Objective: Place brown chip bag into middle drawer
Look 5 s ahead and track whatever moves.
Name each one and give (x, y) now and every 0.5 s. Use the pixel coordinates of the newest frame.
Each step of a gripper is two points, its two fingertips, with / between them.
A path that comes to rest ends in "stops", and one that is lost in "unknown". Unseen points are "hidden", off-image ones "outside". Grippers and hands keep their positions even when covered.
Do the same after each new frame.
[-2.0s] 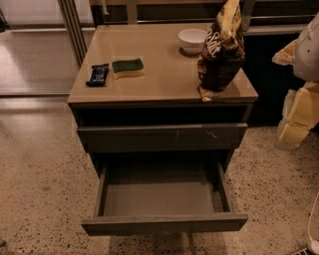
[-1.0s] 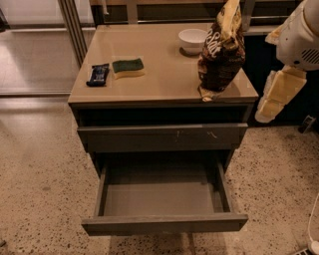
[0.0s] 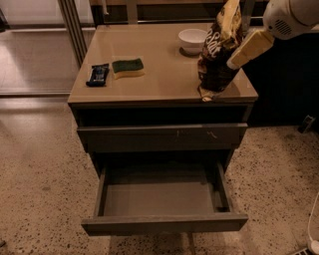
brown chip bag: (221, 51) (221, 51) (221, 51) (221, 51) (220, 50) (221, 49) (222, 49) (224, 46) (224, 42) (223, 37) (224, 41)
robot gripper: (231, 66)/(240, 23) (219, 58)/(230, 21) (212, 59)/(224, 24) (209, 61)/(220, 28) (207, 61)/(219, 31) (210, 55)/(218, 36) (214, 49)/(218, 41) (220, 44)/(223, 36) (226, 37)/(229, 30) (232, 31)/(235, 23) (234, 35)/(237, 27)

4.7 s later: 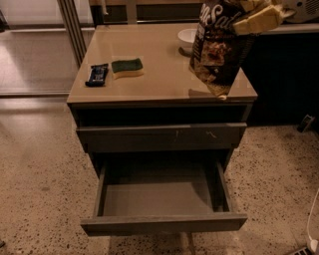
brown chip bag: (223, 36) (224, 44) (225, 52) (229, 75) (224, 103) (224, 106) (214, 119) (197, 138) (183, 161) (185, 165) (188, 174)
robot gripper: (234, 29)/(237, 21) (234, 39)/(237, 30) (234, 48)/(236, 40) (241, 72)/(242, 63) (237, 102)/(238, 93) (235, 107)/(236, 98) (223, 122)/(225, 113) (206, 142)/(207, 134) (189, 166)/(191, 158) (190, 169)/(192, 162) (193, 180)/(194, 173)

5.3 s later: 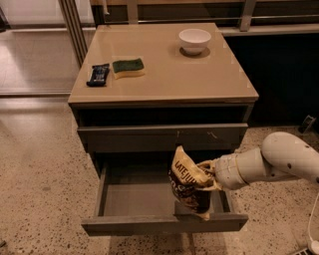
brown chip bag: (190, 183) (189, 185) (185, 185) (179, 182) (173, 179) (175, 183) (177, 186) stops
robot gripper: (196, 189)/(197, 182) (194, 190)/(195, 183) (190, 188)/(191, 181) (184, 185)/(185, 179) (179, 182)/(180, 176) (181, 186)/(181, 179) (182, 189)/(182, 182) (183, 190)/(184, 183) (185, 191)/(185, 184) (185, 193)/(185, 181) (185, 198)/(184, 175)

